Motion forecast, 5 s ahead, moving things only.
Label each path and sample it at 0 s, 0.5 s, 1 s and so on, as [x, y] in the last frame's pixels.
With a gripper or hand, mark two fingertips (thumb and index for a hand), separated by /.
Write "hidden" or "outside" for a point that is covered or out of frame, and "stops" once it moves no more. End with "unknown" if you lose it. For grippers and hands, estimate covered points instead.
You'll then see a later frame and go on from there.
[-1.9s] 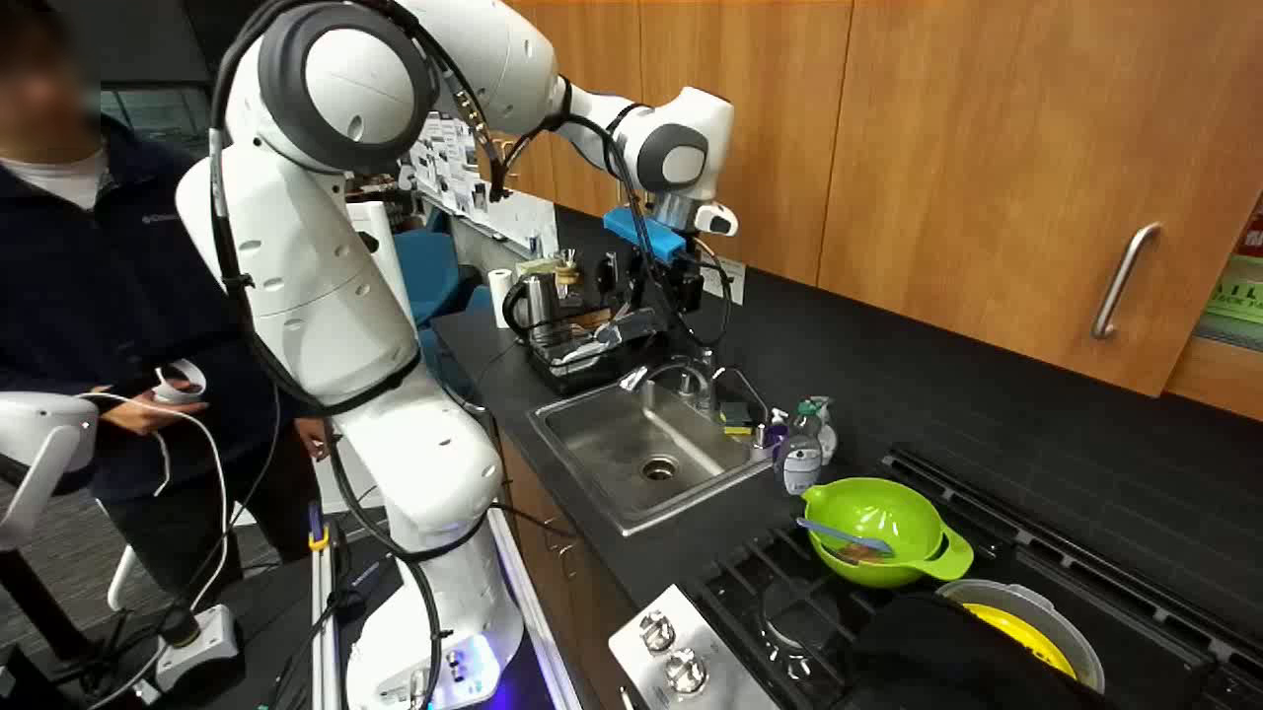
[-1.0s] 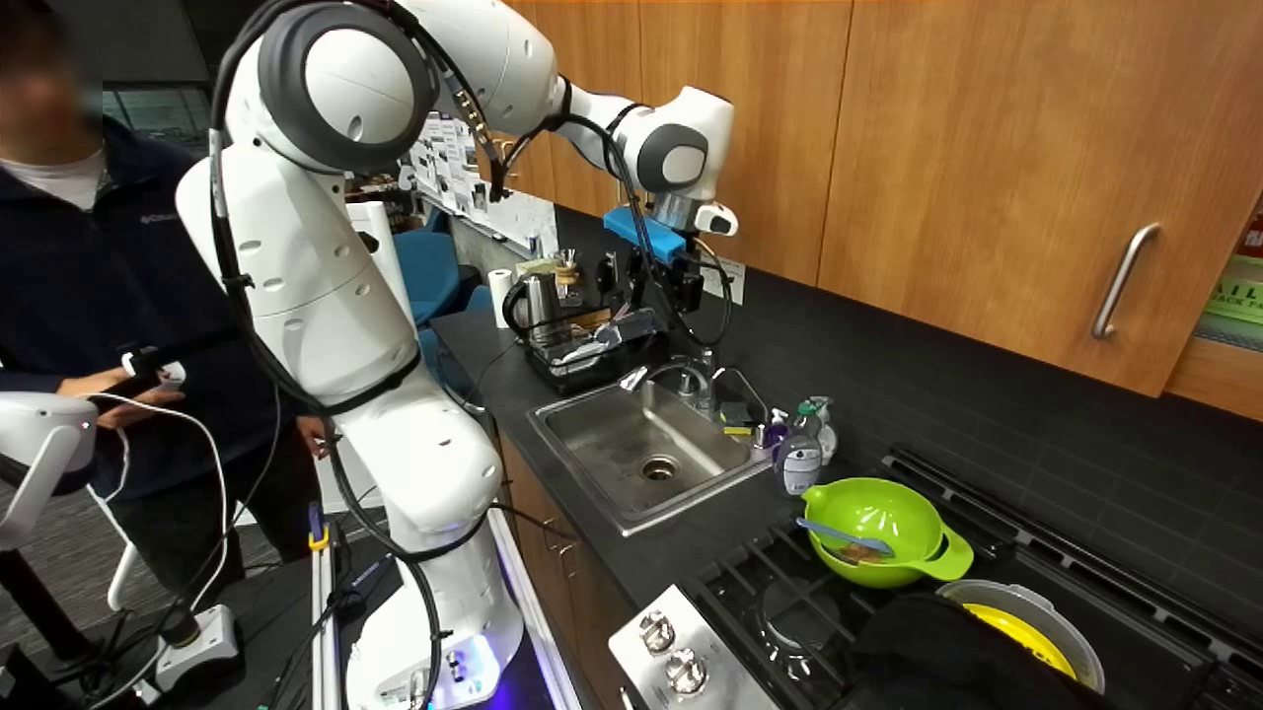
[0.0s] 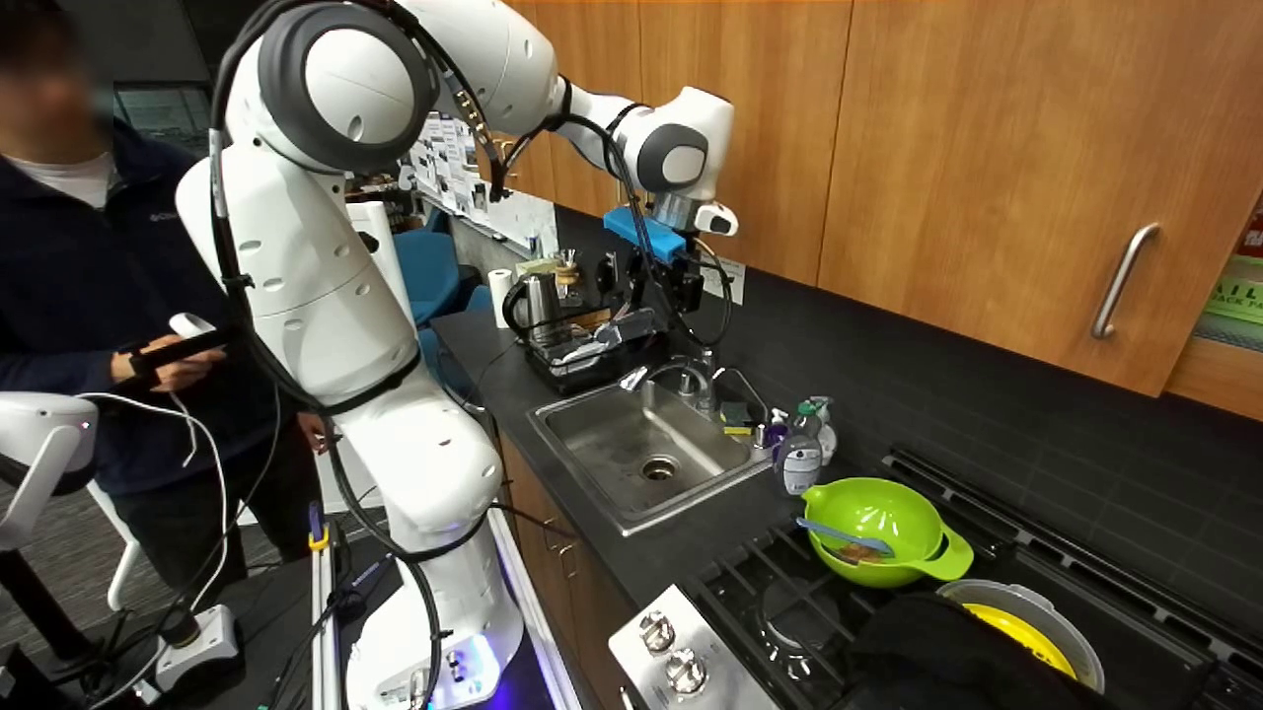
white VR controller: [186, 341] [154, 353] [123, 365] [99, 381] [90, 407] [106, 407] [132, 396] [183, 313] [180, 329] [157, 342] [155, 328]
hand on the left: [178, 339]/[223, 353] [145, 352]/[181, 369] [113, 364]/[139, 386] [90, 381]/[110, 404] [88, 404]/[107, 426] [111, 404]/[132, 424] [144, 396]/[166, 412] [191, 309]/[222, 317] [181, 325]/[211, 335] [161, 340]/[184, 360] [163, 324]/[196, 329]
hand on the right: [326, 432]/[320, 454] [326, 432]/[320, 454] [327, 432]/[321, 454] [328, 432]/[322, 454] [331, 432]/[323, 454] [331, 430]/[324, 452] [330, 428]/[324, 450] [300, 424]/[294, 447] [302, 420]/[298, 442] [304, 425]/[301, 448] [295, 428]/[289, 452]
gripper: [671, 328]/[636, 304] [671, 328]/[636, 305] [690, 342]/[657, 320] [696, 380]/[667, 353] [683, 429]/[663, 396] [687, 449]/[669, 414] [700, 453]/[683, 417] [700, 452]/[684, 417] [722, 451]/[715, 414] [730, 480]/[740, 442] [786, 508]/[802, 462]

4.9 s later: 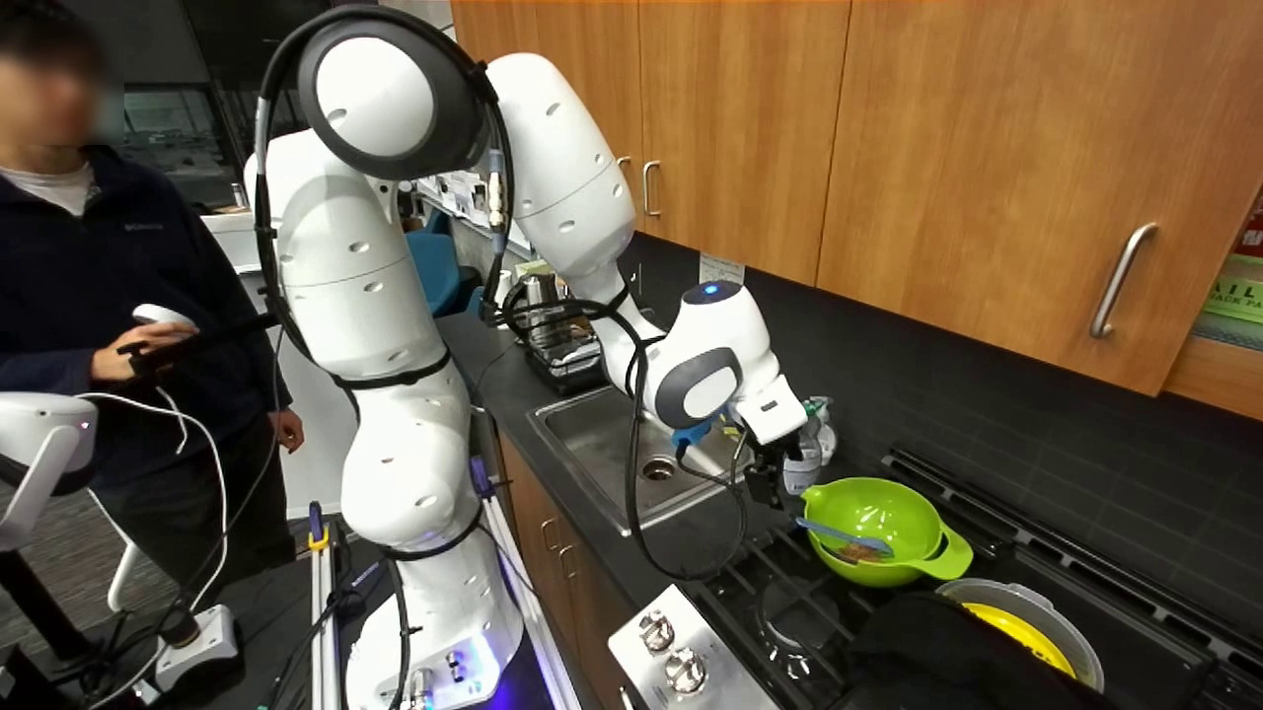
white VR controller: [156, 329] [150, 316] [142, 322] [134, 330] [130, 335] [143, 337] [161, 344] [152, 345] [164, 335] [177, 327] [167, 336]
hand on the left: [164, 325]/[195, 331] [155, 312]/[197, 317] [144, 319]/[191, 324] [133, 326]/[185, 333] [128, 331]/[181, 339] [141, 333]/[187, 343] [165, 340]/[201, 357] [148, 345]/[187, 364] [164, 335]/[198, 346] [184, 325]/[215, 330] [170, 334]/[198, 355]
gripper: [780, 505]/[796, 461] [735, 475]/[747, 435] [717, 460]/[725, 419] [784, 514]/[800, 464] [767, 500]/[772, 451] [743, 496]/[737, 447] [747, 496]/[736, 448] [777, 481]/[770, 433] [782, 494]/[777, 446] [831, 494]/[824, 445] [816, 515]/[805, 467]

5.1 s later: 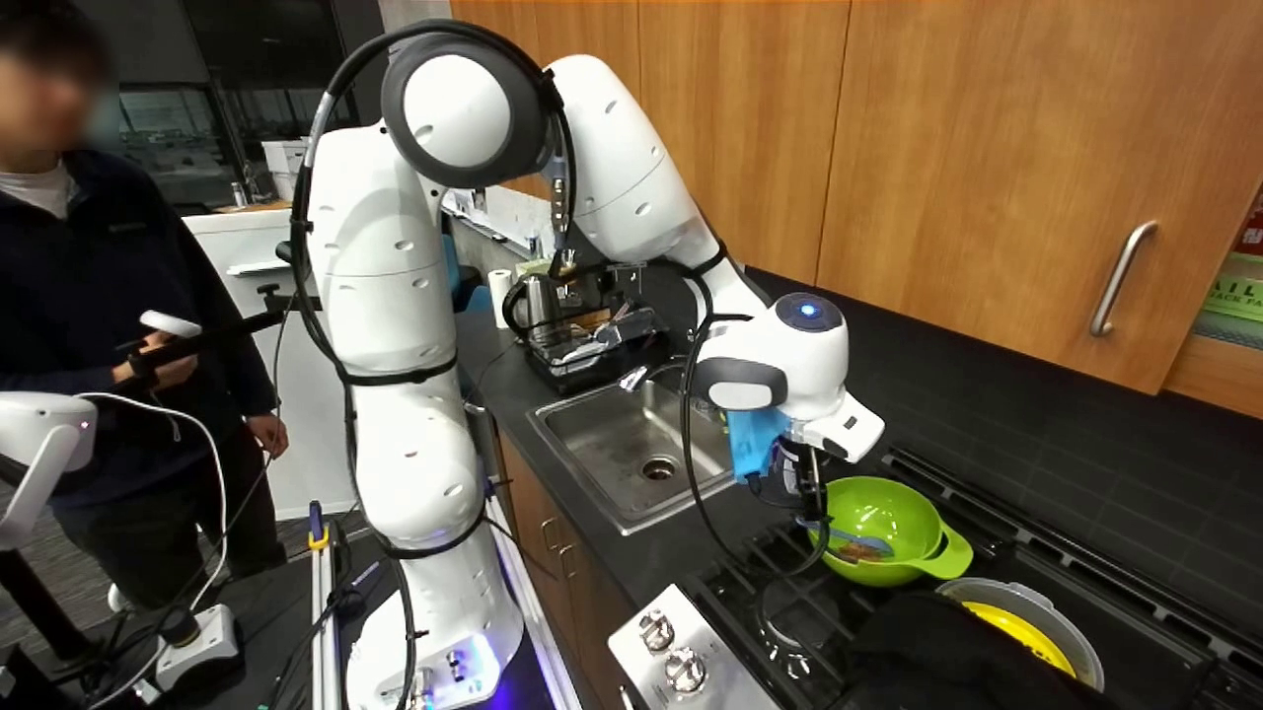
white VR controller: [166, 337] [160, 345] [171, 343] [174, 346] [170, 351] [172, 352] [173, 353] [179, 354] [190, 356] stops
hand on the left: [168, 335]/[195, 359] [160, 341]/[192, 363] [173, 339]/[208, 353] [176, 342]/[212, 354] [178, 351]/[214, 355] [181, 352]/[215, 357] [183, 353]/[217, 359] [189, 354]/[223, 360] [200, 355]/[231, 362] stops
gripper: [811, 517]/[799, 470] [792, 546]/[769, 494] [804, 552]/[776, 500] [812, 534]/[791, 484] [825, 540]/[805, 490] [835, 549]/[814, 501] stops

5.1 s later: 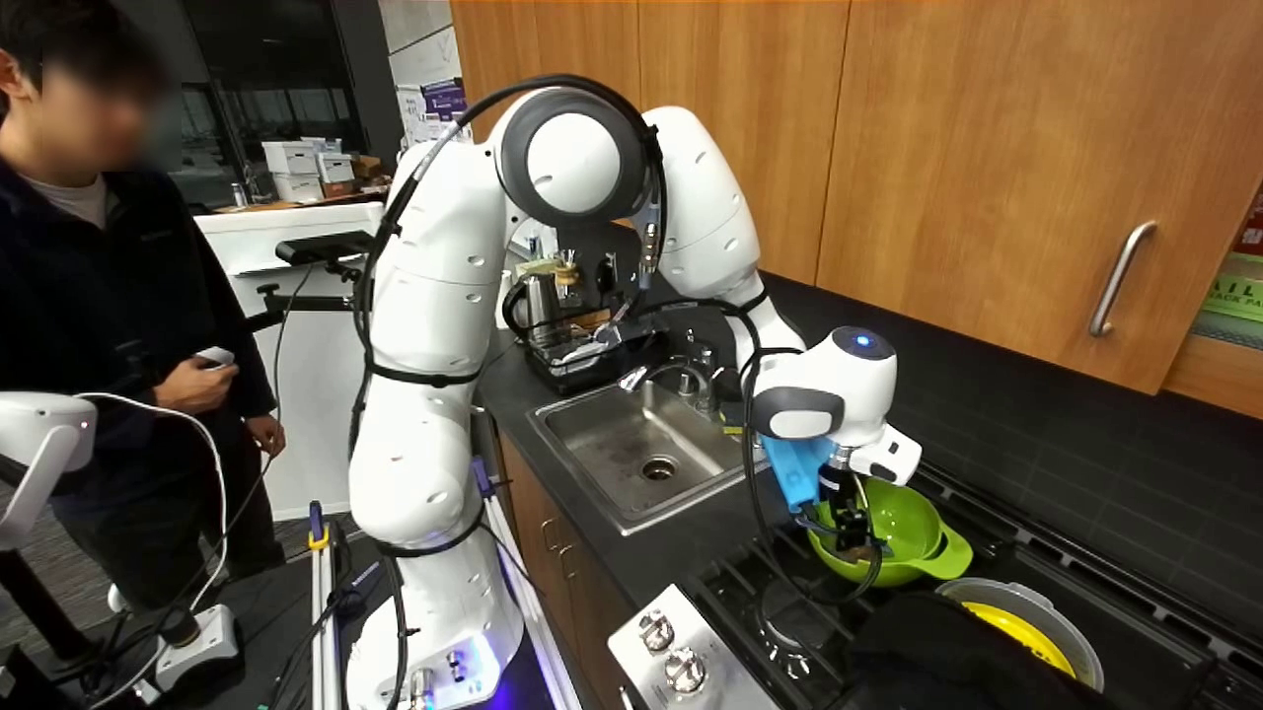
gripper: [841, 547]/[820, 502] [841, 551]/[821, 508] [841, 552]/[826, 518] [851, 554]/[834, 515] [850, 549]/[839, 522] [854, 555]/[837, 512] [853, 555]/[836, 514] [850, 559]/[833, 516] [847, 557]/[832, 520] [851, 558]/[836, 518] [857, 558]/[844, 523]

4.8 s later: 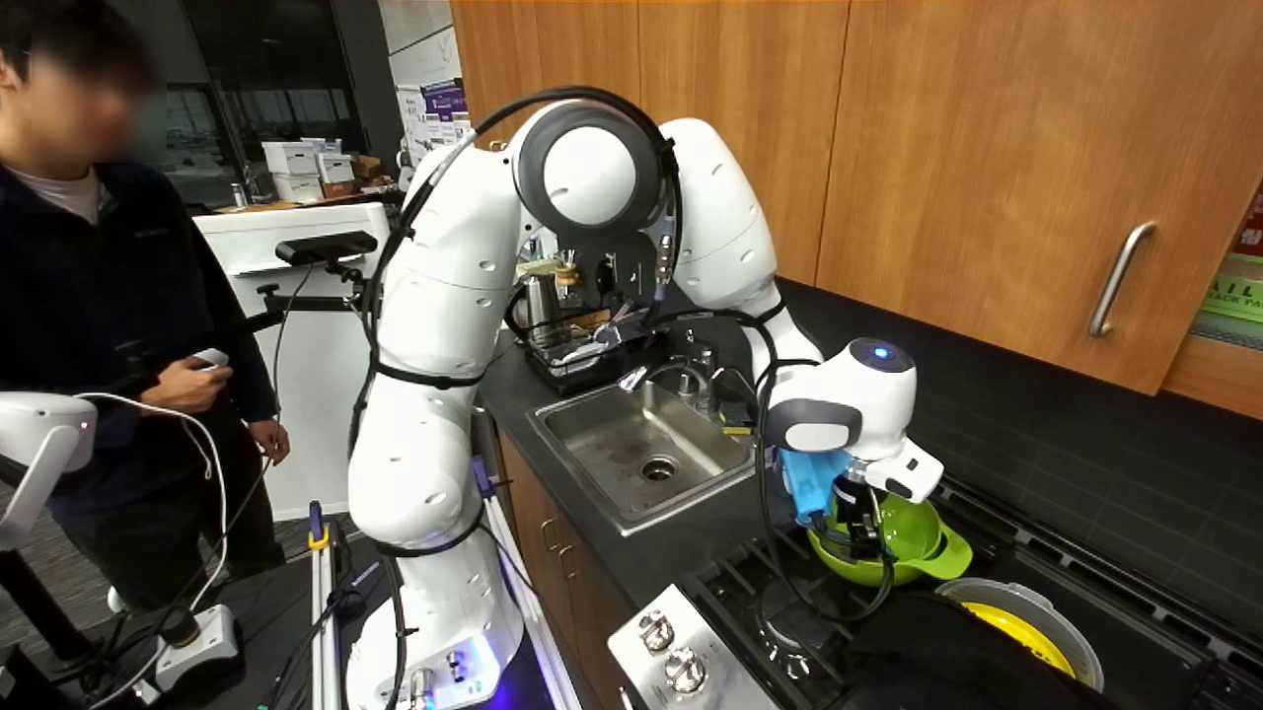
white VR controller: [195, 361] [195, 361] [195, 361] [195, 361] [187, 357] [176, 351] [178, 346] stops
hand on the left: [199, 359]/[233, 371] [199, 359]/[233, 371] [199, 359]/[233, 371] [199, 359]/[230, 371] [195, 357]/[225, 367] [185, 352]/[217, 357] [181, 344]/[216, 355] [179, 335]/[211, 355] stops
gripper: [857, 559]/[843, 522] [857, 559]/[844, 520] [855, 557]/[843, 519] [852, 555]/[839, 517] [849, 555]/[837, 519] [845, 559]/[834, 522] [841, 562]/[832, 526] [850, 559]/[841, 523] [849, 555]/[840, 518] [839, 549]/[829, 513] [833, 549]/[823, 517]

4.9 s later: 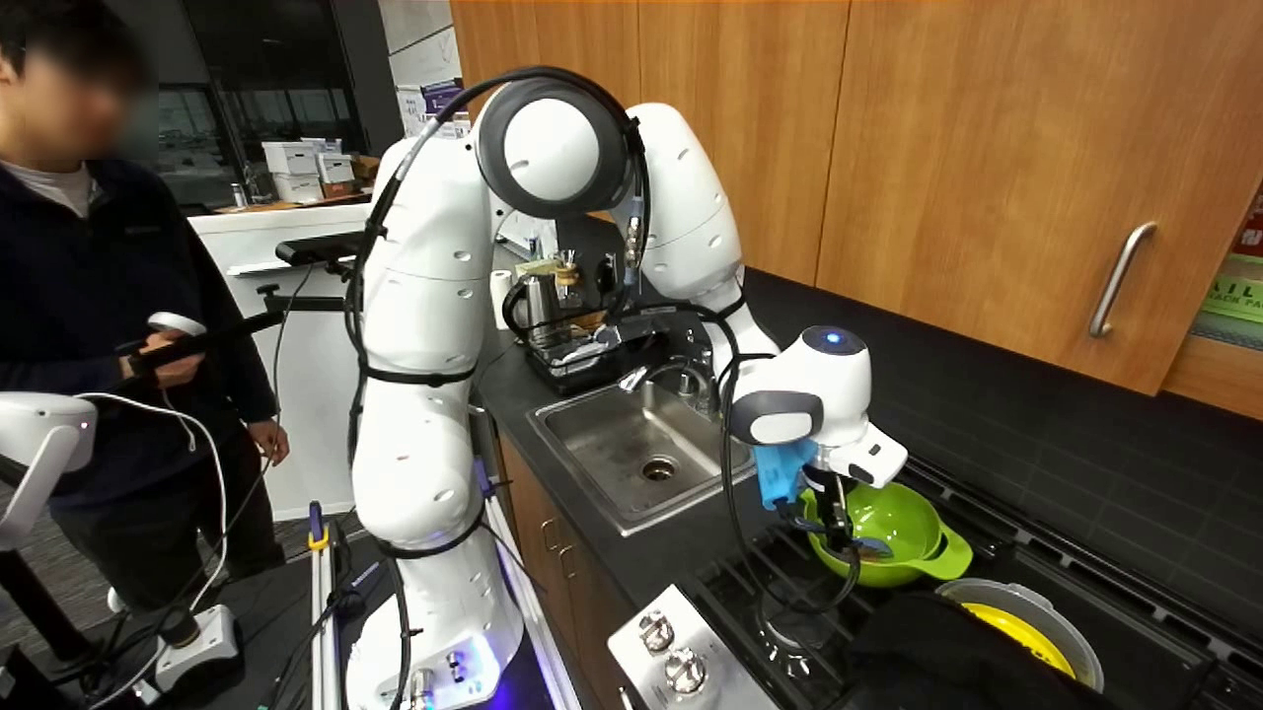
blue spoon: [849, 538] [849, 538] [849, 539] [849, 540] [848, 540] [842, 538] [831, 528] [827, 510] [827, 489] [818, 465] [808, 448]
white VR controller: [172, 339] [172, 339] [174, 338] [176, 337] [177, 337] [177, 337] [182, 336] [192, 341] [198, 344] [178, 339] [157, 336]
hand on the left: [172, 333]/[203, 355] [172, 333]/[203, 355] [174, 332]/[205, 354] [176, 331]/[207, 353] [176, 331]/[209, 352] [174, 331]/[208, 350] [177, 332]/[215, 349] [191, 340]/[230, 349] [209, 348]/[236, 354] [193, 336]/[212, 357] [176, 326]/[189, 360]
hand on the right: [280, 440]/[276, 463] [280, 440]/[276, 463] [281, 440]/[277, 463] [282, 440]/[278, 463] [285, 438]/[281, 461] [287, 437]/[283, 460] [297, 432]/[293, 455] [325, 424]/[325, 446] [352, 415]/[357, 437] [357, 411]/[362, 433] [361, 408]/[367, 429]
gripper: [834, 549]/[824, 516] [833, 550]/[821, 516] [829, 543]/[823, 527] [828, 540]/[824, 531] [826, 540]/[823, 530] [826, 535]/[823, 525] [804, 520]/[802, 510] [800, 502]/[799, 492] [819, 480]/[820, 470] [821, 431]/[825, 422] [810, 428]/[816, 420]

